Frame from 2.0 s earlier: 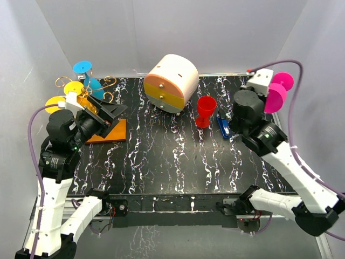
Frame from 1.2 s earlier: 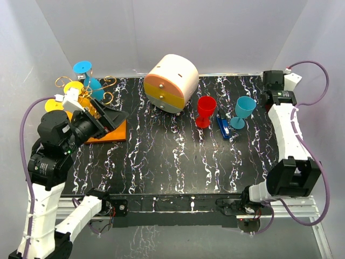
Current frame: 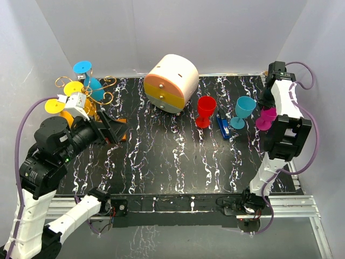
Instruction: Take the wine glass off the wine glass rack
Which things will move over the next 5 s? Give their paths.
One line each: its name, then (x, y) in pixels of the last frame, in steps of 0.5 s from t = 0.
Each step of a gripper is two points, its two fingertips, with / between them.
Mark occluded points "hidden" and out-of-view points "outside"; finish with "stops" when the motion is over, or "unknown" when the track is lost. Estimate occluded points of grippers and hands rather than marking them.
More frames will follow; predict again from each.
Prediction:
robot's left gripper: (112, 124)/(130, 124) (111, 123)/(130, 123) (112, 122)/(130, 119) (82, 107)/(107, 101) (73, 98)/(101, 93) (52, 88)/(79, 81) (37, 97)/(63, 84) (41, 110)/(64, 96) (43, 114)/(64, 99) (45, 112)/(64, 98) (47, 110)/(63, 98)
robot's right gripper: (262, 110)/(263, 110) (259, 107)/(263, 109) (263, 97)/(269, 101) (230, 84)/(243, 88) (189, 125)/(204, 120) (186, 137)/(203, 125) (188, 140)/(205, 127) stops

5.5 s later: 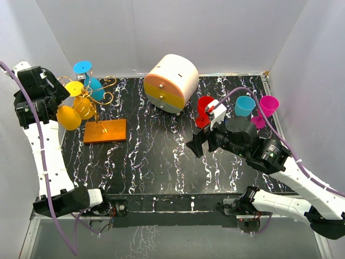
yellow wine glass: (63, 112) (65, 109) (68, 105) (69, 108) (69, 118) (71, 122) (99, 128) (136, 128) (141, 124) (174, 136) (209, 134)
robot's left gripper: (43, 106)/(59, 94) (43, 104)/(59, 92) (49, 98)/(65, 87) (51, 102)/(67, 91) (49, 114)/(66, 102) (49, 118)/(67, 105) (75, 122)/(91, 112) (111, 123)/(116, 112) (117, 123)/(120, 109) (109, 127)/(118, 113) (101, 126)/(113, 113)
robot's right gripper: (186, 143)/(203, 129) (186, 143)/(203, 129) (186, 142)/(203, 129) (186, 142)/(203, 129) (183, 142)/(200, 130) (179, 141)/(196, 131) (155, 140)/(169, 133) (144, 131)/(151, 130) (150, 122)/(150, 122) (174, 133)/(174, 134) (205, 135)/(205, 135)

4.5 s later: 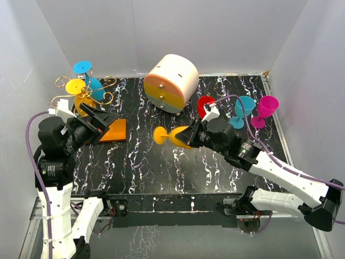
yellow wine glass: (176, 137) (211, 133) (215, 130) (210, 132) stops
robot's left gripper: (108, 127)/(117, 113) (101, 126)/(113, 113) (90, 124)/(105, 111) (87, 125)/(104, 112) (75, 118)/(94, 105) (70, 90)/(92, 79) (57, 84)/(79, 75) (51, 91)/(71, 81) (56, 93)/(75, 84) (63, 91)/(77, 82) (66, 88)/(75, 81)
robot's right gripper: (176, 135)/(177, 135) (205, 134)/(206, 134) (208, 125)/(208, 125) (202, 128)/(203, 128) (195, 125)/(205, 124) (191, 125)/(203, 122) (181, 139)/(193, 133) (178, 145)/(190, 137) stops

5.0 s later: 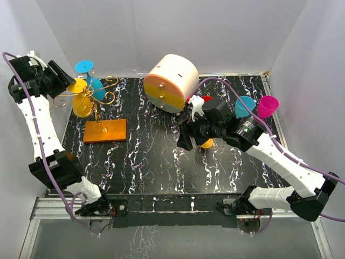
yellow wine glass: (81, 98) (80, 100) (80, 101) (80, 101) (80, 101) (80, 102) (79, 102) (75, 101) (71, 101) (64, 107) (52, 104)
blue wine glass: (91, 80) (87, 83) (86, 84) stops
robot's left gripper: (66, 88)/(75, 81) (65, 94)/(77, 83) (61, 95)/(74, 83) (62, 96)/(72, 86) (65, 95)/(75, 85) (66, 95)/(76, 85) (68, 95)/(73, 89) (70, 94)/(71, 92) (70, 93)/(71, 92) (65, 94)/(66, 93) (56, 92)/(57, 91)

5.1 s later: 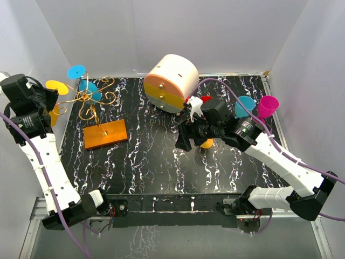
yellow wine glass: (51, 104) (45, 77) (76, 52) (142, 53) (155, 78) (167, 89) (184, 92) (212, 97) (239, 101) (247, 116) (254, 131)
robot's left gripper: (54, 92)/(55, 91) (40, 72)/(40, 71) (75, 42)/(75, 41) (126, 55)/(125, 55) (131, 85)/(130, 85) (129, 89)/(128, 89) (147, 90)/(141, 82) (126, 94)/(135, 87) (124, 98)/(136, 91) (114, 101)/(130, 99) (110, 105)/(127, 105)
robot's right gripper: (176, 145)/(187, 136) (176, 144)/(187, 136) (170, 135)/(183, 130) (160, 110)/(173, 106) (170, 94)/(176, 86) (180, 98)/(180, 95) (189, 99)/(189, 99) (215, 107)/(215, 107) (229, 101)/(230, 101) (240, 111)/(240, 112) (247, 127)/(247, 127)

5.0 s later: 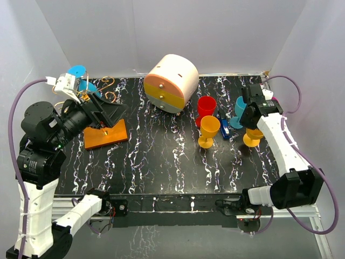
yellow wine glass: (254, 132) (250, 129) (246, 130) (243, 131) stops
robot's left gripper: (111, 105)/(128, 105) (107, 103)/(125, 103) (107, 103)/(125, 103) (108, 104)/(126, 104) (113, 117)/(128, 117) (96, 120)/(114, 121) (89, 115)/(111, 108) (76, 90)/(103, 84) (63, 73)/(88, 67) (60, 74)/(82, 65) (63, 74)/(85, 65)
robot's right gripper: (247, 126)/(248, 127) (244, 123)/(245, 124) (241, 125)/(242, 125) (237, 125)/(244, 128) (230, 119)/(246, 124) (221, 104)/(240, 110) (212, 113)/(229, 114) (199, 119)/(213, 117) (199, 119)/(212, 118) (198, 120)/(211, 119) (197, 121)/(211, 121)

